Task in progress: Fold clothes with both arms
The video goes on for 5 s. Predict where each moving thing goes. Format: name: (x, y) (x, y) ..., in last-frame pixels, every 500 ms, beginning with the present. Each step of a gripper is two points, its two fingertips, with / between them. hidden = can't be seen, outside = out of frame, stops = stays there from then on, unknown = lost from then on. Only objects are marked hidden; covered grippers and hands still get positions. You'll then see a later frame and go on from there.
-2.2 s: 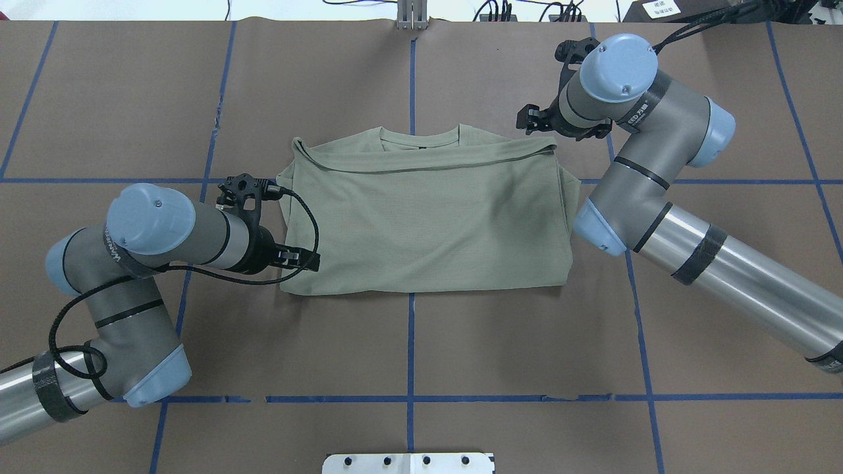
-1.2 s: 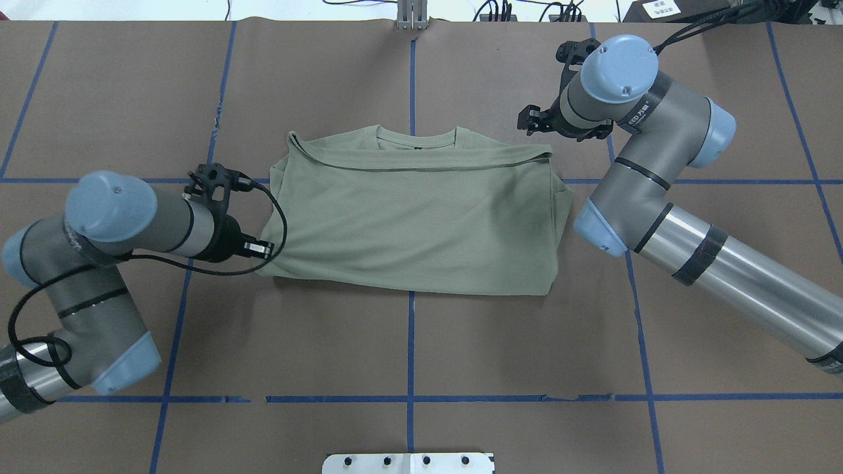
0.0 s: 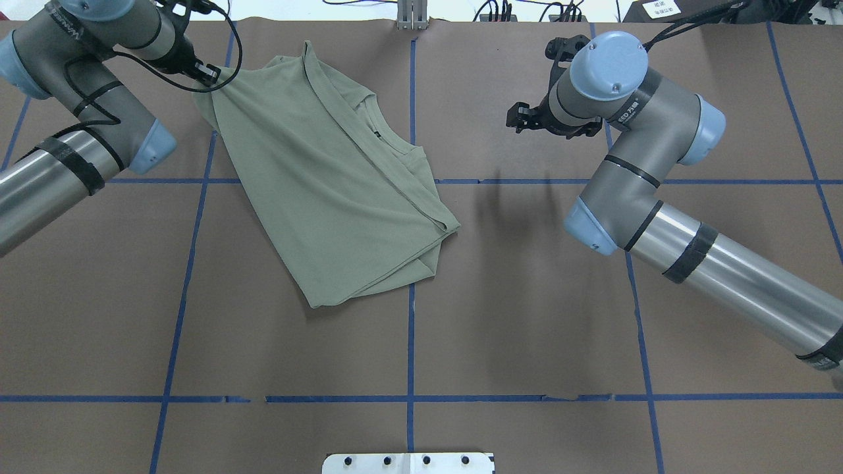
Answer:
olive green T-shirt: (324, 182) (324, 182) (324, 182) (324, 182) (324, 182) (324, 182) (324, 182) (331, 184) (354, 199) (384, 220) (409, 237)
robot's left gripper: (208, 81)/(210, 82) (199, 76)/(230, 90) (192, 77)/(232, 93) (188, 83)/(227, 99) stops
robot's right gripper: (516, 128)/(562, 133) (450, 106)/(496, 116) (407, 120)/(447, 128) (396, 141)/(430, 147) (401, 147)/(430, 149) (404, 152)/(428, 154) (414, 154)/(417, 154) (420, 159)/(421, 159) (455, 215)/(456, 215) (492, 264)/(494, 264) (509, 255)/(510, 255)

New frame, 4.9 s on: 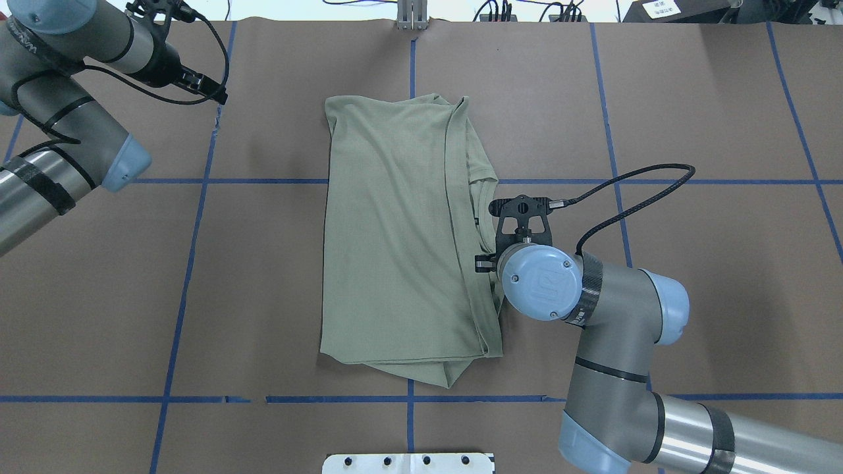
olive green T-shirt: (408, 237) (409, 237) (410, 237) (410, 237) (410, 237) (424, 237) (435, 238) stops
robot's left gripper: (186, 83)/(225, 100) (186, 83)/(225, 100) (186, 83)/(225, 100) (186, 84)/(224, 100) (186, 84)/(225, 100) (186, 84)/(225, 100) (187, 85)/(225, 101) (187, 84)/(226, 100) (195, 82)/(234, 97) (214, 93)/(253, 106) (219, 95)/(258, 109)
robot's right gripper: (507, 257)/(508, 257) (491, 231)/(519, 230) (432, 220)/(480, 216) (444, 247)/(492, 237) (454, 272)/(500, 259) (488, 270)/(532, 253) (537, 259)/(581, 238) (571, 254)/(615, 231) (529, 210)/(575, 191) (482, 184)/(527, 169) (495, 193)/(538, 176)

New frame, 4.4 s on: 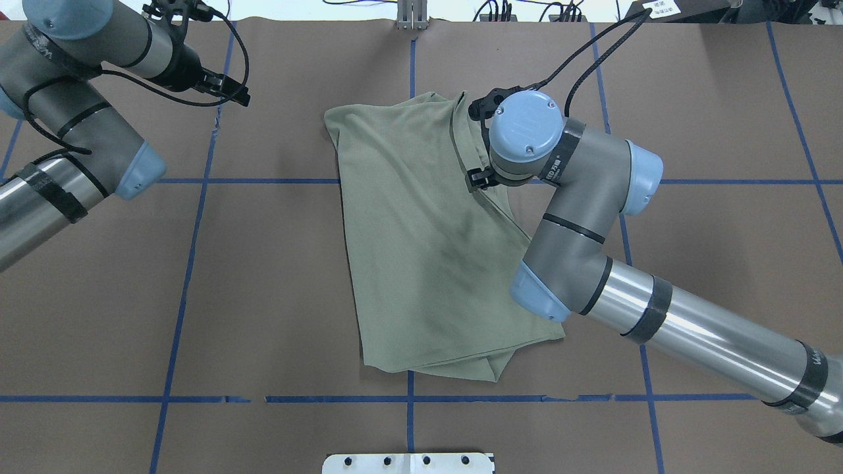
robot's left gripper: (208, 89)/(248, 102) (219, 95)/(258, 108) (218, 96)/(257, 110) (214, 99)/(254, 112) (214, 99)/(253, 113) (213, 100)/(252, 113) (212, 103)/(252, 116) (213, 104)/(252, 117) (218, 107)/(257, 118) (240, 153)/(281, 154) (303, 247)/(346, 235)
robot's right gripper: (485, 186)/(531, 170) (489, 191)/(533, 175) (526, 183)/(568, 160) (503, 162)/(546, 142) (456, 179)/(499, 161) (457, 191)/(499, 173) (473, 201)/(513, 180) (514, 189)/(552, 165) (568, 167)/(606, 140) (547, 155)/(594, 140) (541, 197)/(589, 204)

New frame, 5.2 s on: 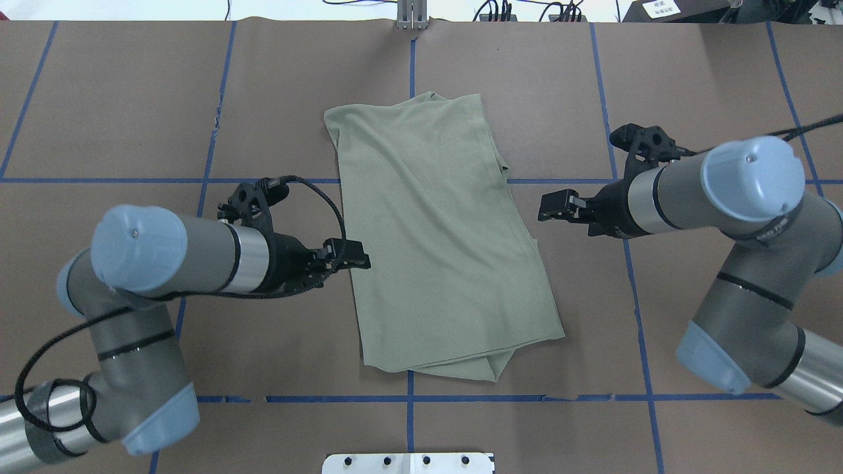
robot's left gripper: (323, 278)/(366, 262) (356, 352)/(392, 329) (360, 364)/(395, 341) (359, 365)/(392, 344) (365, 360)/(392, 343) (366, 359)/(392, 343) (380, 352)/(384, 350) stops
robot's right gripper: (539, 215)/(585, 228) (526, 237)/(569, 259) (522, 239)/(565, 261) (522, 240)/(564, 261) (523, 240)/(565, 262) (524, 241)/(567, 263) (520, 248)/(563, 270) (512, 279)/(550, 311) (486, 315)/(520, 352) (484, 319)/(517, 355) (491, 306)/(524, 342)

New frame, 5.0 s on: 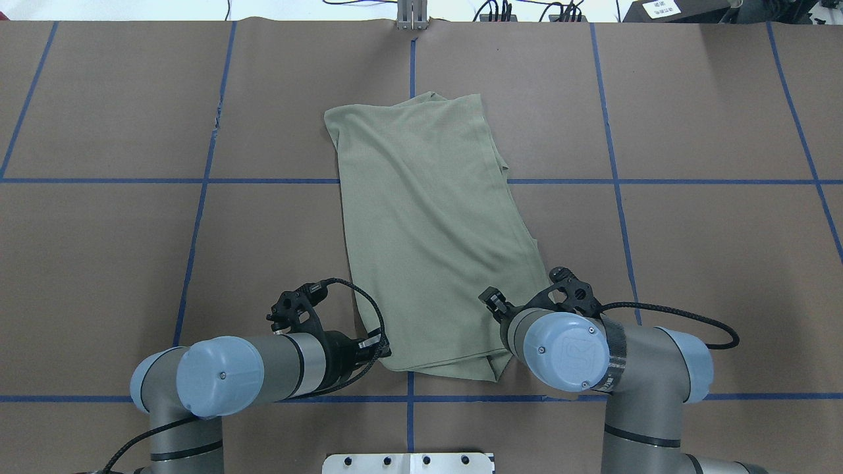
olive green T-shirt: (439, 238) (439, 238) (439, 238) (438, 237) (435, 239) (439, 265) (442, 276) (438, 257) (435, 237) (433, 229) (433, 229)
robot's left gripper: (385, 349)/(388, 348) (385, 349)/(387, 347) (385, 349)/(387, 348) (386, 349)/(388, 348) (391, 347)/(394, 346) (386, 352)/(389, 350) (374, 290)/(377, 288) (366, 214)/(369, 213) (360, 186)/(363, 185) (354, 189)/(357, 189) (344, 189)/(360, 187)
robot's right gripper: (491, 306)/(524, 342) (488, 314)/(521, 350) (487, 318)/(511, 344) (497, 329)/(499, 331) (496, 326)/(498, 328) (505, 358)/(508, 360) (501, 329)/(503, 332) (485, 248)/(488, 250) (462, 197)/(464, 199) (462, 183)/(464, 184) (459, 174)/(470, 180)

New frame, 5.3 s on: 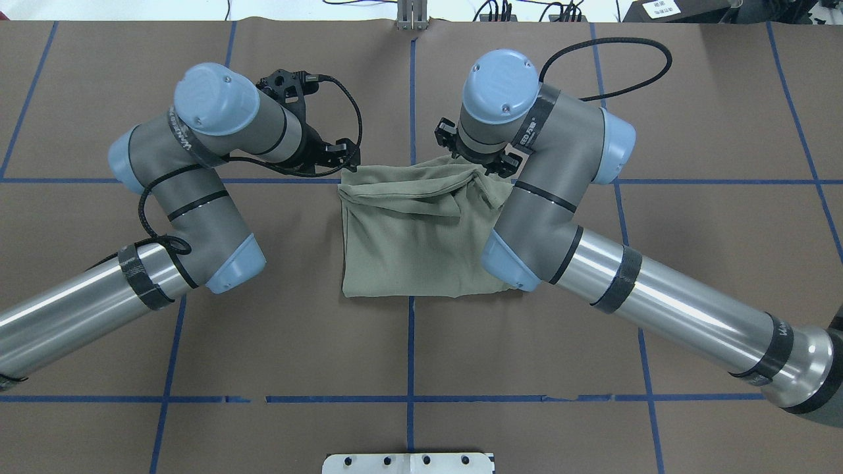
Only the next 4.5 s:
robot's left gripper: (317, 172)/(353, 168) (289, 162)/(333, 162) (290, 161)/(334, 161) (291, 161)/(335, 160) (300, 174)/(344, 172) (336, 218)/(380, 213) (334, 211)/(378, 202) (323, 183)/(364, 172) (303, 145)/(345, 132) (249, 119)/(295, 115)
robot's right gripper: (455, 155)/(485, 171) (429, 201)/(476, 217) (431, 235)/(478, 238) (458, 185)/(504, 186) (502, 121)/(547, 127) (513, 101)/(560, 105) (513, 101)/(561, 104) (519, 104)/(568, 108) (523, 107)/(571, 111) (570, 95)/(620, 92)

